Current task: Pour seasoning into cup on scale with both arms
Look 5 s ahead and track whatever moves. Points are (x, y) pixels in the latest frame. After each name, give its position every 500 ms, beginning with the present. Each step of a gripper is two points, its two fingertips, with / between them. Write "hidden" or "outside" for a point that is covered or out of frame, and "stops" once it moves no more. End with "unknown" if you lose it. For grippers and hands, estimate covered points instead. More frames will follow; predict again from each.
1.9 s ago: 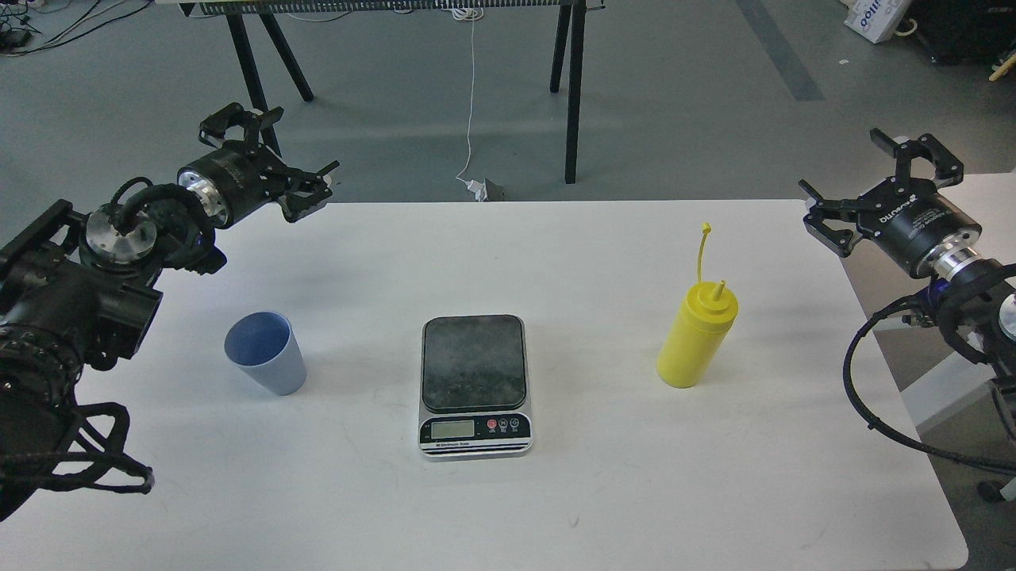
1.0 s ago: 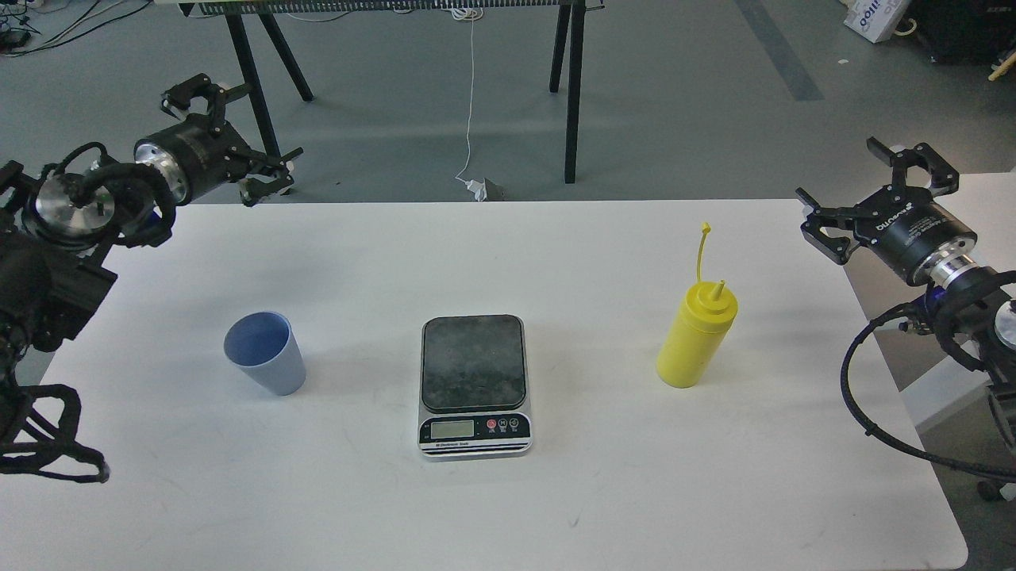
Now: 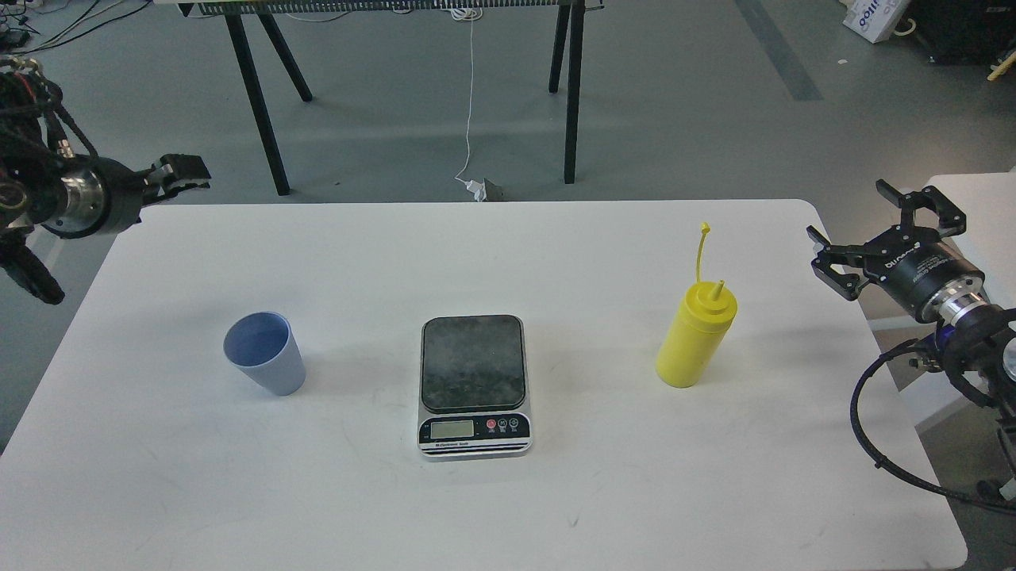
blue plastic cup: (267, 352) (267, 352) (267, 352) (267, 352) (271, 350) (285, 318) (379, 302) (469, 326) stops
robot's left gripper: (202, 177)/(137, 206) (214, 264)/(149, 289) (240, 312)/(176, 335) (258, 334)/(199, 355) (259, 339)/(232, 349) (245, 326)/(243, 327) (361, 273)/(359, 274) (438, 317)/(436, 318) (436, 318)/(432, 319) (438, 317)/(430, 319) (443, 312)/(421, 319)
robot's right gripper: (879, 181)/(814, 222) (874, 201)/(811, 241) (876, 207)/(813, 247) (876, 209)/(813, 248) (881, 218)/(818, 256) (880, 223)/(818, 261) (876, 224)/(814, 262) (883, 228)/(820, 265) stops

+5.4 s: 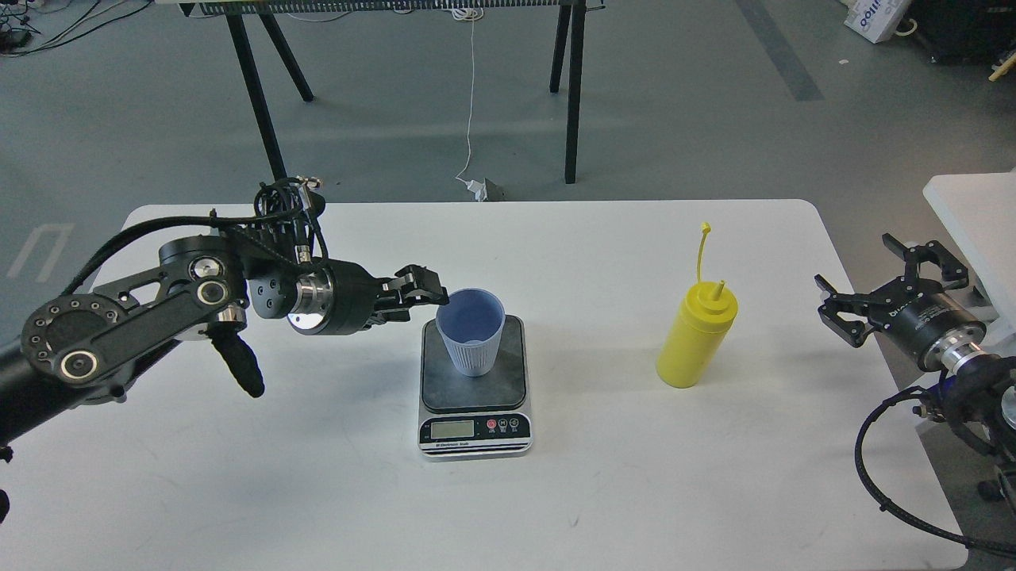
yellow squeeze bottle: (697, 332) (697, 332) (697, 332) (697, 332) (697, 332) (695, 330) (688, 327) (662, 260) (570, 172) (503, 148) (500, 163)
robot's left gripper: (449, 291)/(395, 313) (384, 119)/(355, 184) (216, 19)/(257, 98) (250, 79)/(299, 140) (253, 104)/(303, 160) (252, 109)/(301, 165) (252, 117)/(301, 172) (251, 123)/(299, 178) (244, 115)/(298, 165) (227, 135)/(286, 176) (228, 144)/(286, 184)
robot's right gripper: (885, 235)/(822, 272) (839, 211)/(784, 258) outside/(792, 39) (940, 209)/(875, 211) (796, 338)/(743, 348) (736, 349)/(684, 365) (694, 332)/(652, 349) (651, 289)/(650, 290) (574, 108)/(574, 110) (492, 120)/(493, 122) (489, 141)/(490, 141)

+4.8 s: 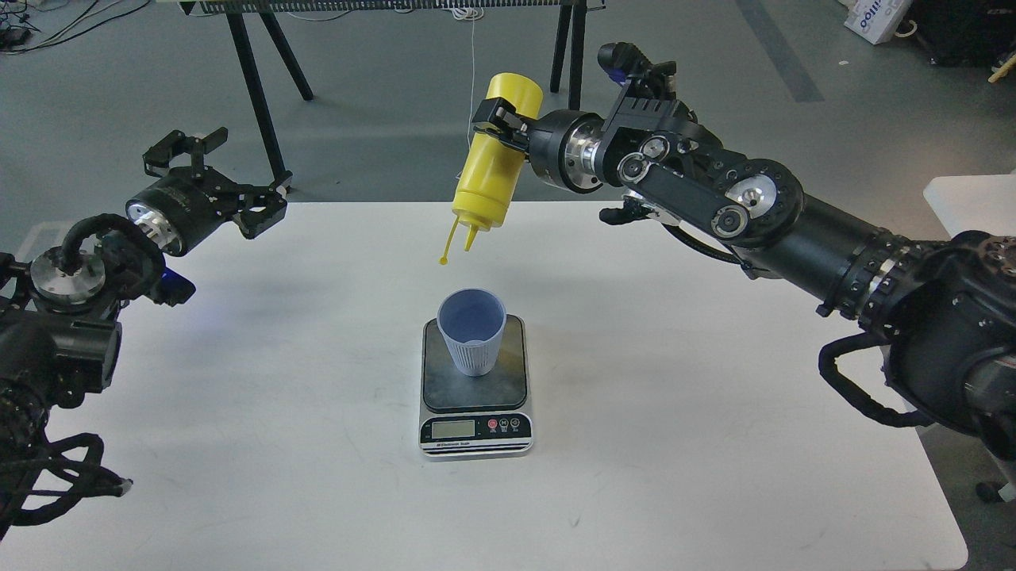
yellow squeeze bottle: (495, 154) (506, 178) hidden hidden hidden (796, 139) (682, 321) (668, 333) stops
robot's left gripper: (229, 137)/(288, 177) (227, 146)/(286, 185) (228, 153)/(286, 192) (232, 156)/(290, 196) (225, 136)/(283, 178) (232, 149)/(288, 192) (238, 154)/(293, 197) (238, 156)/(293, 199) (239, 157)/(294, 200) (246, 158)/(300, 201) (217, 167)/(275, 205)
robot's right gripper: (488, 136)/(489, 137) (496, 159)/(497, 160) (500, 160)/(501, 160) (498, 56)/(499, 58) outside (786, 246)/(785, 246) (665, 324)/(663, 324) (686, 335)/(635, 350) (713, 343)/(661, 365) (818, 395)/(761, 435) (862, 187)/(799, 239)

